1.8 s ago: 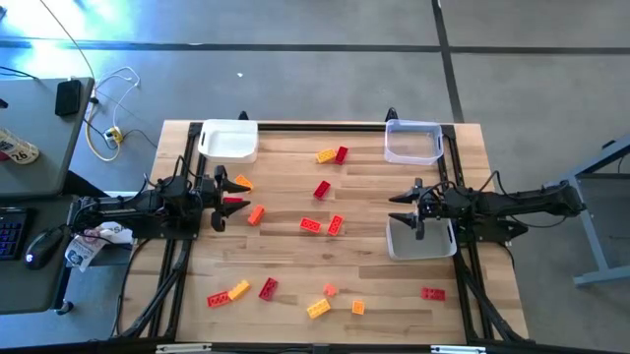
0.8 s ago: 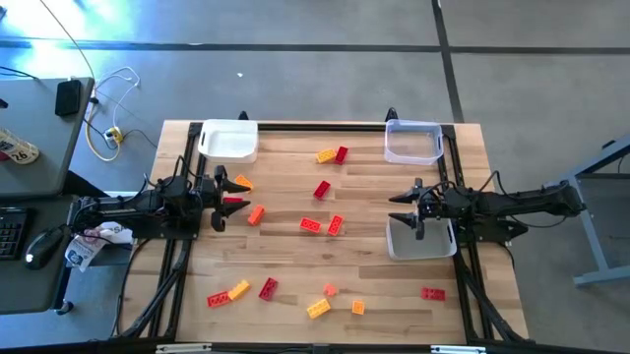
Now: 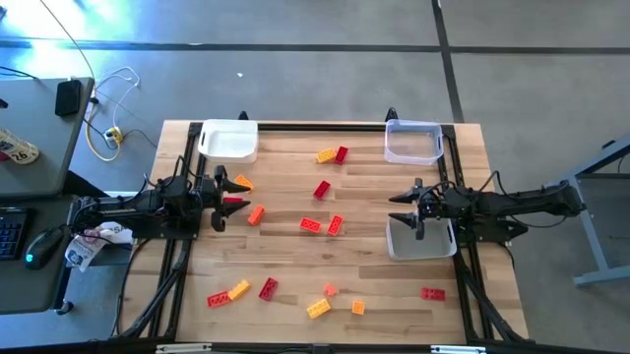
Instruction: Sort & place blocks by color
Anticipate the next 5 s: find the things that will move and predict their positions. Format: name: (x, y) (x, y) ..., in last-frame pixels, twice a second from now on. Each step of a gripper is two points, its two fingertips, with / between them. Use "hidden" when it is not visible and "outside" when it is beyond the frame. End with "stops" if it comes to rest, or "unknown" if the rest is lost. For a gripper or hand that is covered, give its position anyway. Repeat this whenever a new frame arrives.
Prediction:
robot's right gripper: (388, 214)/(389, 201) (388, 214)/(389, 201) (388, 214)/(389, 201) (388, 214)/(389, 201) (388, 214)/(389, 202) (392, 199)/(391, 188) (394, 179)/(397, 167) (369, 180)/(374, 166) (350, 199)/(351, 183) (342, 211)/(340, 196) (343, 222)/(336, 209)

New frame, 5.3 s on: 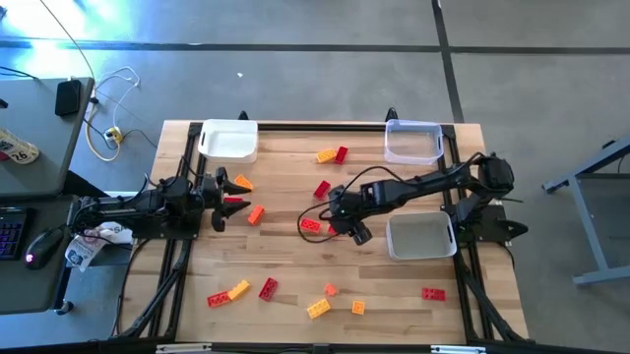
bright red brick: (335, 225) hidden hidden hidden hidden hidden (368, 204) hidden hidden hidden hidden
robot's right gripper: (340, 229)/(333, 216) (338, 235)/(329, 224) (338, 235)/(329, 224) (337, 232)/(334, 226) (335, 228)/(334, 221) (362, 213)/(361, 207) (377, 200)/(379, 193) (401, 211)/(405, 204) (406, 234)/(410, 229) (401, 242)/(407, 235) (397, 237)/(406, 226)

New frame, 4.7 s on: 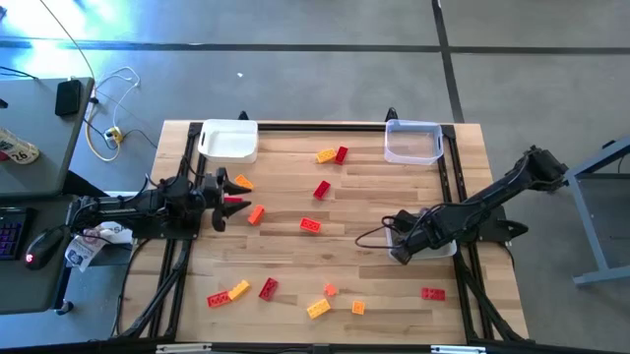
robot's left gripper: (252, 192)/(251, 203) (248, 186)/(248, 198) (251, 179)/(254, 190) (246, 180)/(247, 192) (238, 193)/(237, 204) (237, 198)/(236, 209) (235, 196)/(234, 207) (233, 193)/(233, 204) (237, 193)/(237, 202) (234, 196)/(234, 203) (247, 189)/(247, 196)
robot's right gripper: (398, 243)/(405, 233) (397, 231)/(406, 220) (394, 224)/(402, 213) (393, 222)/(401, 210) (393, 222)/(401, 210) (393, 222)/(401, 210) (392, 222)/(400, 210) (392, 222)/(400, 211) (391, 223)/(399, 211) (390, 223)/(398, 212) (384, 225)/(392, 214)

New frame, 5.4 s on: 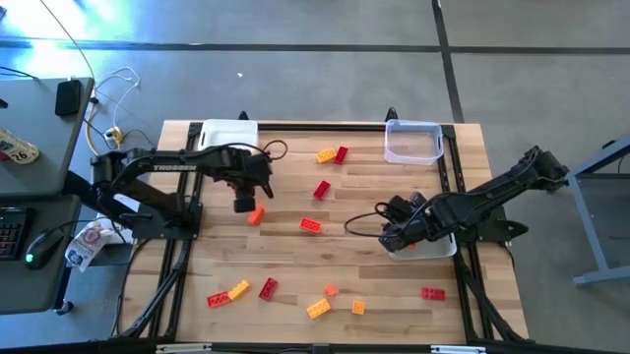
dark red brick: hidden hidden hidden (229, 135) (231, 138) (233, 143) (235, 146) stops
robot's left gripper: (250, 182)/(250, 189) (257, 159)/(259, 166) (242, 125)/(246, 131) (231, 124)/(236, 129) (237, 134)/(242, 140) (235, 138)/(242, 144) (230, 136)/(240, 143) (236, 137)/(246, 145) (241, 134)/(250, 143) (237, 129)/(247, 138) (237, 129)/(247, 138)
robot's right gripper: (382, 224)/(391, 214) (366, 207)/(373, 195) (345, 183)/(353, 171) (333, 199)/(337, 186) (333, 249)/(331, 236) (346, 280)/(343, 266) (351, 288)/(351, 274) (352, 293)/(350, 278) (358, 291)/(360, 276) (356, 305)/(358, 290) (356, 312)/(357, 296)

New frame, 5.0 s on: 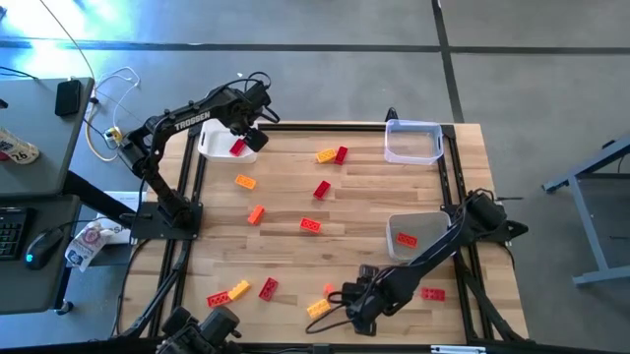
robot's left gripper: (237, 129)/(247, 138) (238, 129)/(247, 138) (238, 130)/(247, 139) (238, 130)/(248, 139) (242, 126)/(252, 134) (247, 121)/(257, 129) (252, 117)/(262, 125) (258, 122)/(268, 130) (263, 132)/(272, 142) (269, 160)/(275, 171) (264, 175)/(268, 187)
robot's right gripper: (356, 312)/(357, 296) (357, 316)/(359, 300) (358, 309)/(360, 299) (354, 285)/(355, 278) (354, 227)/(356, 220) (371, 177)/(373, 171) (387, 145)/(391, 139) (402, 134)/(408, 129) (400, 144)/(405, 141) stops

